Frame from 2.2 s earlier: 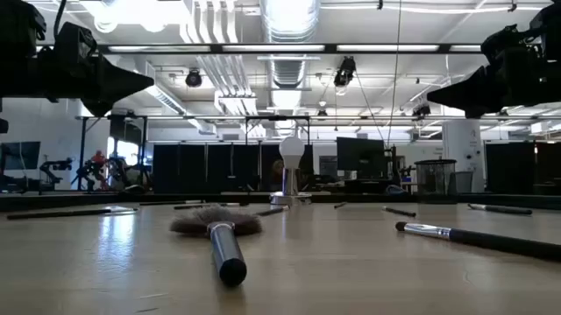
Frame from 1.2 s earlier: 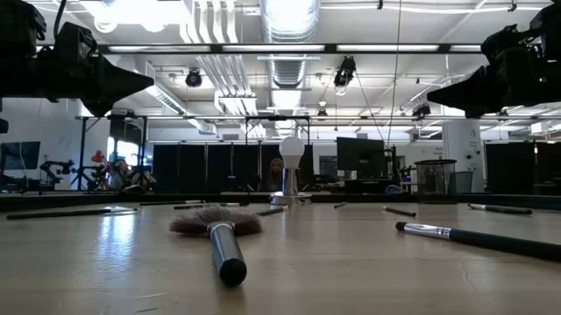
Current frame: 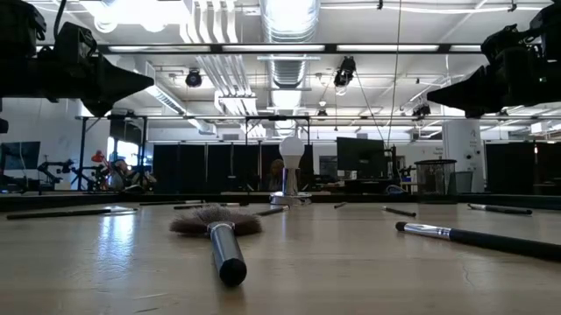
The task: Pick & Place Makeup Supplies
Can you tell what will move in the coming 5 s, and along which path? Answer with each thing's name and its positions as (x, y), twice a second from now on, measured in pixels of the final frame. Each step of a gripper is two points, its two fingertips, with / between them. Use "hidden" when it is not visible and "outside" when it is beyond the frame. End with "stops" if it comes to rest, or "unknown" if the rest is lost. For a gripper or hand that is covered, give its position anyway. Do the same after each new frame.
black makeup brush with silver ferrule: (500, 209) (500, 209) (500, 209) (500, 209) (500, 209) (499, 209) (494, 207) (458, 190) (415, 131) (414, 132) (422, 150)
robot's right gripper: (428, 97)/(428, 97) (431, 51)/(431, 51) (430, 96)/(430, 96) (464, 160)/(464, 160) (472, 188)/(482, 189) (470, 208)/(480, 208) (469, 209)/(470, 209) (414, 179)/(414, 179) (391, 107)/(391, 107) (403, 104)/(403, 104) (417, 123)/(417, 123)

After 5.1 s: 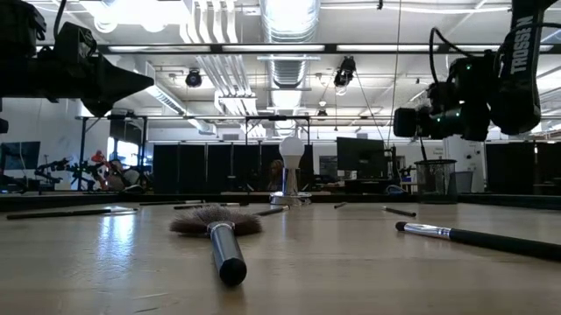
black makeup brush with silver ferrule: (423, 154) (419, 157) (422, 158) (423, 160) (436, 178) stops
robot's left gripper: (152, 92)/(152, 92) (153, 92)/(152, 92) (153, 92)/(152, 92) (153, 92)/(152, 92) (153, 92)/(152, 92) (152, 92)/(152, 92) (153, 92)/(152, 92) (152, 67)/(152, 67) (159, 80)/(159, 80) (197, 117)/(197, 117) (193, 143)/(196, 141)
robot's right gripper: (417, 129)/(417, 129) (412, 133)/(412, 133) (415, 133)/(415, 133) (417, 133)/(418, 133) (417, 133)/(419, 133) (405, 128)/(405, 128) (385, 116)/(385, 117) (386, 127)/(386, 127) stops

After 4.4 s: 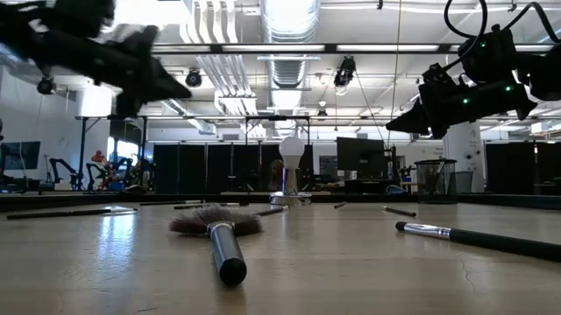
long thin black makeup brush: (73, 213) (73, 213) (73, 213) (73, 213) (74, 212) (89, 207) (164, 181) (231, 153) (255, 144) (279, 135) (298, 128)
robot's left gripper: (192, 103)/(192, 103) (196, 138)/(198, 137) (160, 173)/(168, 170) (123, 198)/(132, 199) (125, 210)/(131, 210) (133, 198)/(133, 198) (199, 151)/(199, 151) (236, 115)/(236, 115) (271, 92)/(271, 92) (292, 97)/(292, 97) (291, 96)/(291, 96)
robot's right gripper: (386, 128)/(386, 128) (386, 130)/(387, 130) (387, 130)/(387, 130) (387, 130)/(387, 130) (387, 130)/(387, 130) (387, 131)/(387, 131) (387, 131)/(387, 131) (385, 127)/(385, 127) (372, 114)/(372, 115) (348, 105)/(347, 112) (314, 102)/(314, 114)

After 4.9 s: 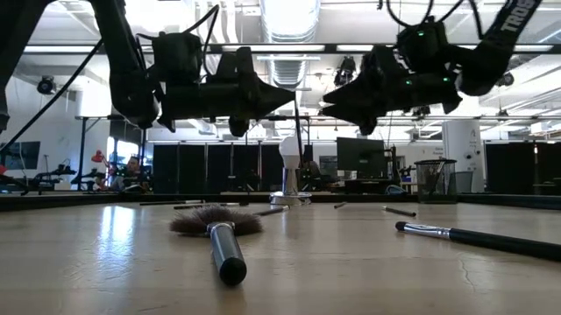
long thin black makeup brush: (298, 128) (299, 129) (301, 129) (320, 123) (375, 119) (413, 125) (419, 134) (418, 145) (419, 153) (421, 160) (423, 169)
robot's left gripper: (291, 96)/(291, 96) (291, 97)/(291, 97) (291, 98)/(291, 98) (288, 99)/(289, 97) (288, 102)/(290, 97) (288, 102)/(290, 97) (288, 105)/(290, 100) stops
robot's right gripper: (321, 100)/(321, 112) (293, 105)/(293, 116) (291, 109)/(291, 109) (308, 101)/(308, 101) (369, 102)/(369, 102) (414, 108)/(414, 108) (411, 121)/(411, 121) (411, 130)/(411, 130) (411, 142)/(411, 142) (412, 148)/(415, 148) (413, 151)/(417, 152)

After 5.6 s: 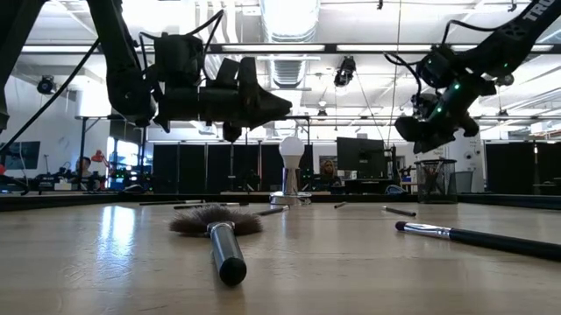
slim black makeup brush: (399, 211) (399, 211) (399, 211) (399, 211) (399, 211) (399, 211) (399, 211) (411, 205) (404, 175) (403, 127) (424, 116)
robot's right gripper: (415, 153)/(421, 152) (416, 129)/(416, 129) (407, 122)/(408, 122) (392, 117)/(393, 117) (385, 135)/(385, 135) (385, 188)/(392, 191) (379, 207)/(388, 209) (387, 210)/(388, 210) (377, 165)/(377, 165) (389, 103)/(389, 103) (421, 99)/(422, 99)

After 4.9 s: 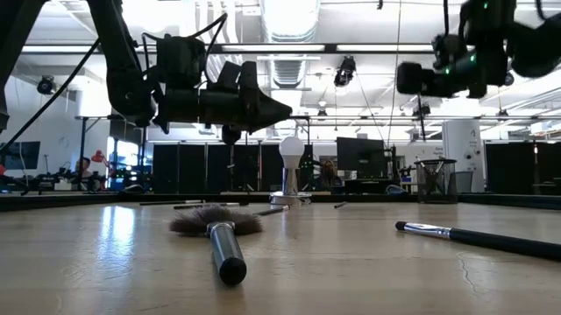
slim black makeup brush: (421, 111) (435, 137) (430, 158) (431, 178) stops
slim black makeup brush: (211, 206) (211, 206) (211, 206) (211, 206) (211, 206) (211, 206) (211, 206) (211, 206) (211, 206) (211, 206) (225, 185)
robot's left gripper: (286, 115)/(288, 111) (286, 115)/(288, 111) (286, 115)/(288, 111) (286, 115)/(288, 111) (287, 114)/(289, 109) (311, 85)/(311, 84) (307, 134)/(307, 134) (241, 178)/(243, 177) (239, 192)/(245, 190) (237, 202)/(239, 201) (251, 175)/(252, 175)
robot's right gripper: (416, 94)/(416, 94) (430, 114)/(430, 114) (423, 139)/(424, 139) (419, 141)/(424, 140) (407, 139)/(412, 139) (398, 129)/(399, 129) stops

